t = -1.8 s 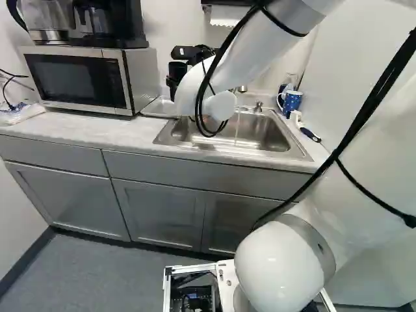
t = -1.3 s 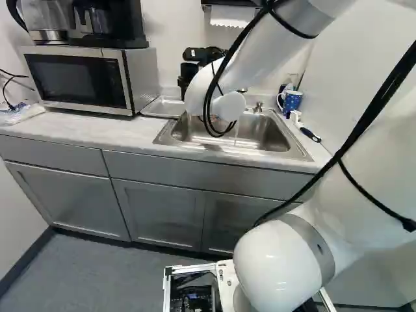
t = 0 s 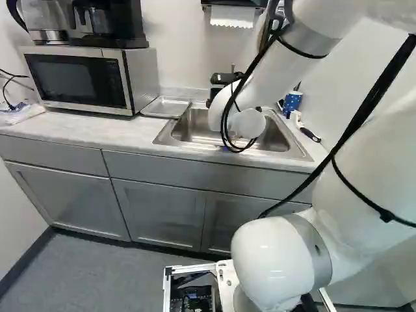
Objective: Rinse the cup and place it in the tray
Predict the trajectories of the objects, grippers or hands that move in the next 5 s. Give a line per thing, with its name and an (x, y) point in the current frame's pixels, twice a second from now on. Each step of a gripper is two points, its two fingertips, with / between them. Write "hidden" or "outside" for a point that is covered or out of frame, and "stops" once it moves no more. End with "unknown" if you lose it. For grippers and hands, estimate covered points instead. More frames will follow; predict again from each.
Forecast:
black robot gripper: (210, 103)/(226, 104) (217, 109)/(234, 110) (224, 114)/(241, 115) (229, 116)/(245, 117) stops

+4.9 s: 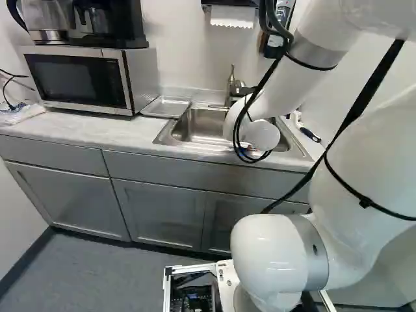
dark blue cup: hidden hidden hidden hidden hidden hidden hidden hidden (218, 103) (212, 96) (202, 91)
black robot gripper: (229, 116)/(245, 117) (229, 116)/(245, 117) (229, 116)/(245, 117) (229, 116)/(245, 117) (229, 116)/(245, 117) (228, 115)/(244, 116) (222, 110)/(238, 112) (216, 106)/(233, 107) (211, 101)/(227, 102) (204, 94)/(220, 95) (194, 88)/(210, 90)

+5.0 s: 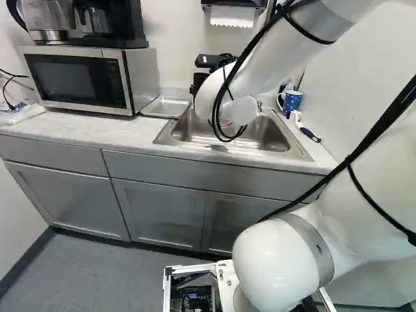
dark blue cup: (202, 91) (194, 87) (190, 86) (189, 86) (187, 86) (186, 84) (185, 83) (185, 82) (185, 80) stops
black robot gripper: (194, 88)/(210, 90) (187, 84)/(203, 86) (184, 80)/(200, 85) (185, 78)/(199, 87) (187, 76)/(197, 89) (189, 75)/(196, 89) (191, 74)/(195, 90) (193, 73)/(193, 90) (195, 74)/(191, 90) stops

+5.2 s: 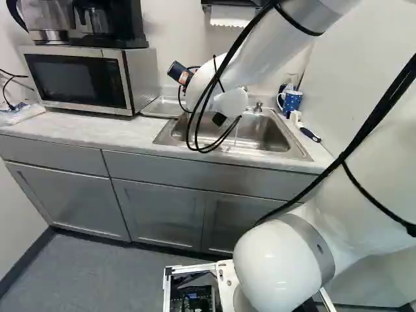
dark blue cup: (185, 77) (185, 77) (185, 78) (185, 80) (185, 82) (185, 83) (186, 85) (187, 86) (188, 86) (190, 86) (191, 84)
black robot gripper: (198, 75)/(188, 88) (198, 75)/(188, 88) (197, 75)/(189, 89) (195, 74)/(191, 90) (193, 73)/(193, 90) (191, 74)/(195, 90) (189, 75)/(197, 89) (187, 76)/(198, 88) (186, 78)/(199, 87) (185, 80)/(200, 85) (184, 83)/(200, 83)

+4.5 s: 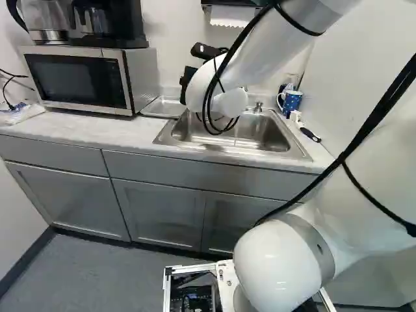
dark blue cup: (190, 86) (191, 84) (189, 83) (182, 82) (176, 83) (172, 89) (172, 96) stops
black robot gripper: (185, 80)/(200, 85) (184, 83)/(200, 83) (182, 81)/(198, 82) (176, 80)/(192, 81) (169, 81)/(185, 81) (166, 86)/(181, 86) (165, 93)/(180, 94) (165, 94)/(180, 95) (163, 94)/(183, 95) (161, 92)/(185, 92) (158, 89)/(188, 90)

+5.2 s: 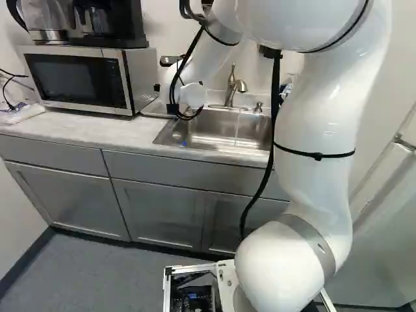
black robot gripper: (157, 88)/(189, 89) (158, 81)/(190, 82) (165, 72)/(196, 73) (174, 67)/(205, 68) (182, 63)/(213, 65) (190, 59)/(221, 61) (195, 57)/(226, 57) (199, 57)/(228, 53) (202, 58)/(229, 50) (205, 59)/(230, 46) (207, 60)/(231, 45)

